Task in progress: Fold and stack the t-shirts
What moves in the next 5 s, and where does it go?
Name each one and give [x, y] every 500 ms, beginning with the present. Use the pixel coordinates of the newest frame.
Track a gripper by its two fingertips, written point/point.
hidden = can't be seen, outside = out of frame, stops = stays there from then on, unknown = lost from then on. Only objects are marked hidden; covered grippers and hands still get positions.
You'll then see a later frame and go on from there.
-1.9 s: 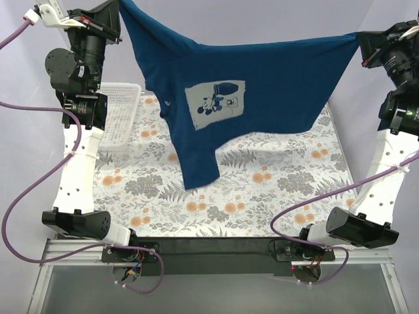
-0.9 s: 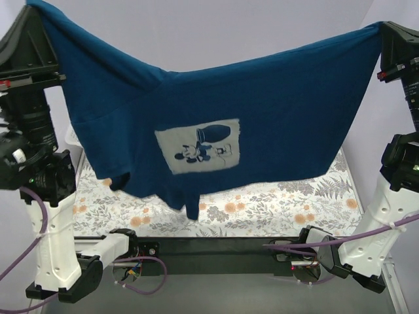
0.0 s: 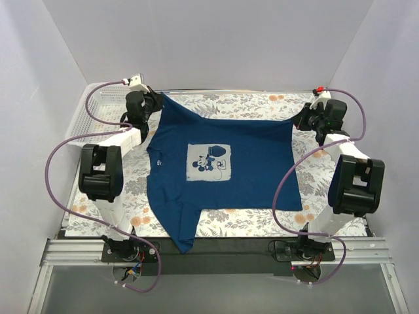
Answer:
blue Mickey Mouse t-shirt: [215, 167] [215, 166] [215, 167] [215, 168] [215, 168] [215, 169] [215, 171] [215, 173] [215, 175] stops
robot's left gripper: [161, 95]/[163, 95] [164, 91]/[166, 90] [161, 98]/[162, 98] [158, 98]/[159, 98] [159, 104]/[161, 104] [156, 107]/[158, 107] [155, 110]/[157, 110] [155, 119]/[156, 119] [155, 128]/[157, 128] [155, 130]/[156, 130] [156, 135]/[158, 135]
robot's right gripper: [292, 118]/[293, 118] [294, 110]/[295, 110] [290, 115]/[291, 115] [288, 116]/[289, 116] [292, 113]/[293, 113] [293, 114]/[294, 114] [293, 121]/[294, 121] [295, 121]/[296, 121] [294, 123]/[295, 123] [294, 126]/[295, 126] [293, 132]/[294, 132]

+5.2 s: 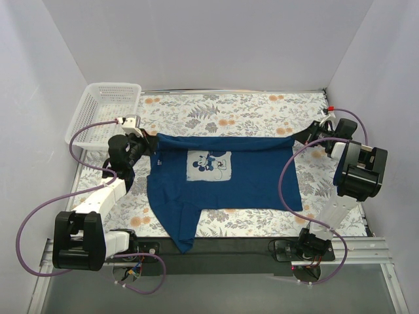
robot's left gripper: [157, 137]/[159, 137] [158, 139]/[160, 139] [158, 140]/[160, 141] [160, 144]/[162, 144] [162, 147]/[164, 147] [163, 149]/[164, 149] [163, 149]/[165, 150] [154, 148]/[169, 151] [167, 148]/[180, 149] [174, 151]/[185, 151] [174, 152]/[182, 152]
robot's right gripper: [292, 135]/[293, 135] [291, 138]/[293, 138] [296, 135]/[303, 135] [294, 140]/[301, 140] [294, 141]/[301, 141] [294, 141]/[300, 141] [294, 141]/[300, 141] [294, 141]/[300, 141] [293, 142]/[299, 142] stops

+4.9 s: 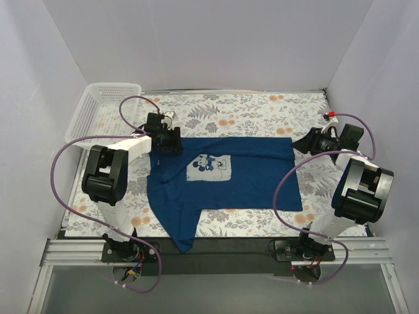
robot's left gripper: [174, 150]/[183, 150] [178, 152]/[179, 152] [184, 158]/[186, 158] [176, 163]/[191, 165] [178, 168]/[189, 168] [184, 171]/[194, 172] [187, 181]/[197, 183] [191, 164]/[198, 165] [195, 177]/[201, 177] [191, 163]/[203, 165] [151, 156]/[173, 158]

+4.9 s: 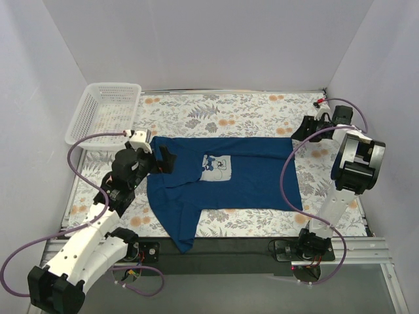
blue Mickey Mouse t-shirt: [215, 179] [215, 179] [220, 175] [228, 169] [234, 166] stops
robot's left gripper: [153, 152]/[175, 154] [146, 156]/[169, 158] [146, 156]/[169, 157] [148, 158]/[171, 160] [168, 183]/[183, 173] [190, 232]/[204, 225] [194, 238]/[206, 237] [202, 235]/[213, 234] [206, 239]/[212, 238] [206, 229]/[208, 228] [197, 219]/[199, 218]
robot's right gripper: [291, 137]/[299, 137] [285, 140]/[290, 140] [288, 132]/[289, 132] [289, 116]/[296, 115] [296, 132]/[311, 121] [292, 183]/[302, 168] [294, 182]/[305, 167] [294, 183]/[305, 169] [294, 184]/[306, 170] [294, 185]/[305, 171] [296, 190]/[307, 176]

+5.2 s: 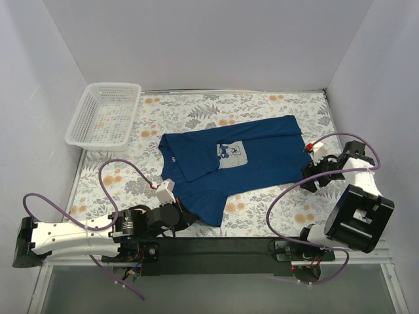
robot's left gripper: [196, 216]/[198, 216] [198, 214]/[200, 213] [199, 212]/[200, 212] [200, 212]/[202, 211] [198, 210]/[200, 210] [189, 197]/[191, 196] [183, 199]/[185, 198] [183, 177]/[185, 176] [188, 165]/[189, 163] [183, 159]/[184, 158] [181, 156]/[182, 155]
robot's right gripper: [301, 186]/[312, 176] [313, 170]/[327, 168] [314, 171]/[323, 171] [312, 174]/[319, 173] [313, 170]/[315, 170] [316, 145]/[318, 145] [313, 147]/[314, 147] [307, 151]/[308, 151] [305, 151]/[306, 151] [305, 148]/[306, 148] [304, 147]/[305, 147]

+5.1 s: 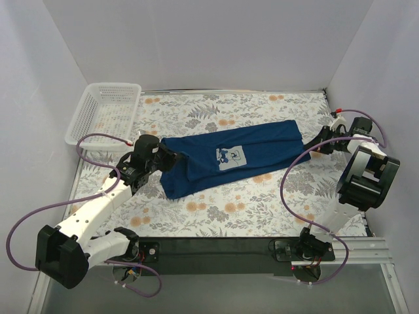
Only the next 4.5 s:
robot's right gripper: [304, 147]/[305, 147] [304, 147]/[305, 147] [305, 149]/[306, 149] [303, 148]/[305, 149] [308, 140]/[315, 137] [300, 157]/[303, 148] [302, 163]/[304, 153] [302, 160]/[303, 154] [303, 158]/[303, 156] [306, 157]/[307, 156]

